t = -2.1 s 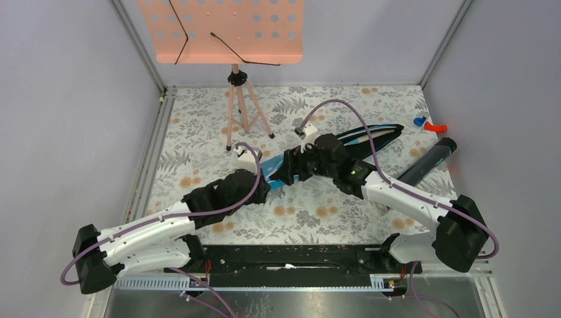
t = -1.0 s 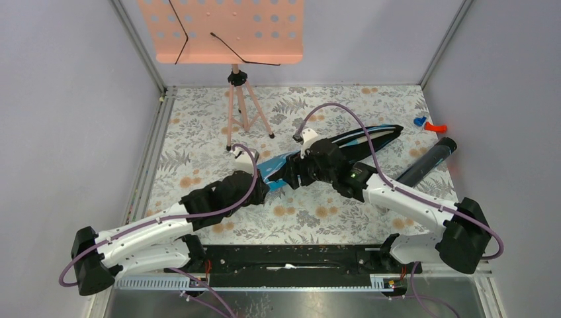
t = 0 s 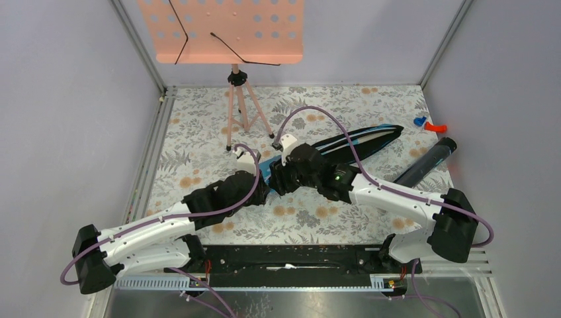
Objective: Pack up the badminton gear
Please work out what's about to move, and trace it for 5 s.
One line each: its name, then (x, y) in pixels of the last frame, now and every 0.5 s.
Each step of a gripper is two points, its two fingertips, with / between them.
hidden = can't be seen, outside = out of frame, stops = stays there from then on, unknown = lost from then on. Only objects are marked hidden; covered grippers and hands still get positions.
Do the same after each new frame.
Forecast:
robot's right gripper: (270, 184)/(279, 177) (275, 181)/(279, 178) (277, 180)/(278, 179) (273, 185)/(280, 178) (277, 180)/(278, 179) (288, 172)/(288, 172) (283, 175)/(290, 169) (270, 182)/(279, 174) (287, 183)/(309, 171) (273, 180)/(295, 170) (268, 184)/(284, 175)

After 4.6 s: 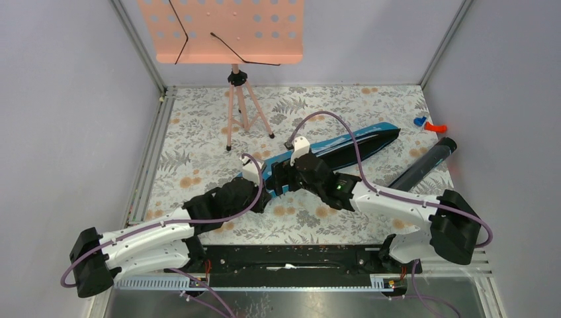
blue and black racket bag: (319, 159) (317, 161) (314, 162) (313, 163) (313, 163) (314, 162) (316, 158) (321, 155) (332, 152) (334, 155) (335, 156)
robot's left gripper: (270, 195)/(271, 196) (268, 198)/(269, 198) (266, 203)/(267, 203) (266, 199)/(267, 200) (267, 200)/(268, 201) (266, 199)/(267, 200) (261, 186)/(262, 187) (255, 183)/(256, 183) (262, 183)/(282, 201) (281, 183)/(289, 195) (277, 178)/(289, 199)
robot's right gripper: (269, 181)/(291, 170) (266, 189)/(279, 181) (263, 195)/(267, 191) (267, 190)/(267, 190) (268, 196)/(271, 190) (270, 192)/(270, 192) (272, 179)/(272, 179) (281, 175)/(281, 175) (301, 178)/(301, 178) (304, 183)/(304, 183) (299, 186)/(299, 186)

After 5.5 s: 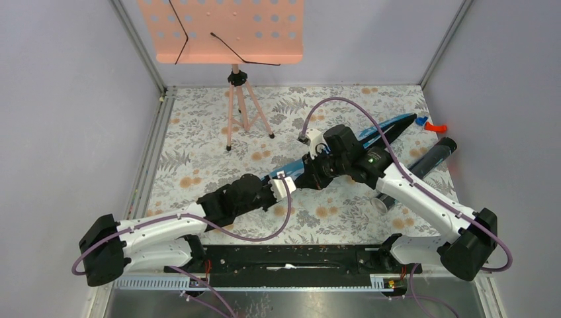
blue and black racket bag: (337, 156) (338, 158) (338, 158) (338, 156) (326, 156) (314, 156) (313, 162) (313, 166) (310, 174) (323, 165) (342, 152)
robot's left gripper: (283, 188)/(284, 191) (283, 190)/(284, 193) (283, 190)/(284, 193) (284, 186)/(286, 189) (276, 188)/(278, 191) (266, 190)/(268, 192) (267, 191)/(269, 194) (263, 192)/(265, 194) (262, 193)/(265, 195) (265, 194)/(267, 197) (294, 181)/(296, 184)
robot's right gripper: (301, 185)/(302, 184) (299, 187)/(303, 183) (302, 185)/(303, 184) (310, 177)/(311, 176) (314, 165)/(315, 165) (347, 142)/(347, 142) (393, 119)/(393, 119) (400, 115)/(400, 115) (397, 127)/(397, 127) (398, 124)/(399, 125) (405, 85)/(424, 99)

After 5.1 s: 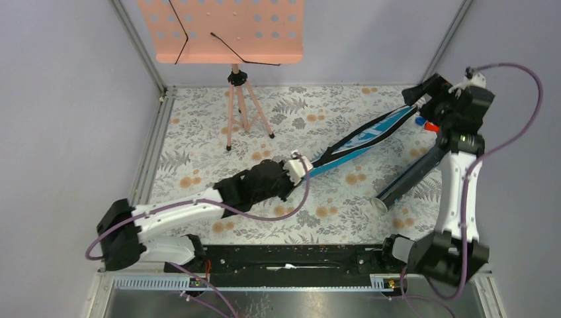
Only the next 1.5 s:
blue and black racket bag: (345, 150) (338, 158) stops
robot's left gripper: (298, 179)/(300, 182) (287, 179)/(302, 202) (209, 177)/(235, 170) unknown
robot's right gripper: (404, 91)/(423, 105) (394, 137)/(411, 153) (396, 147)/(414, 164) unknown

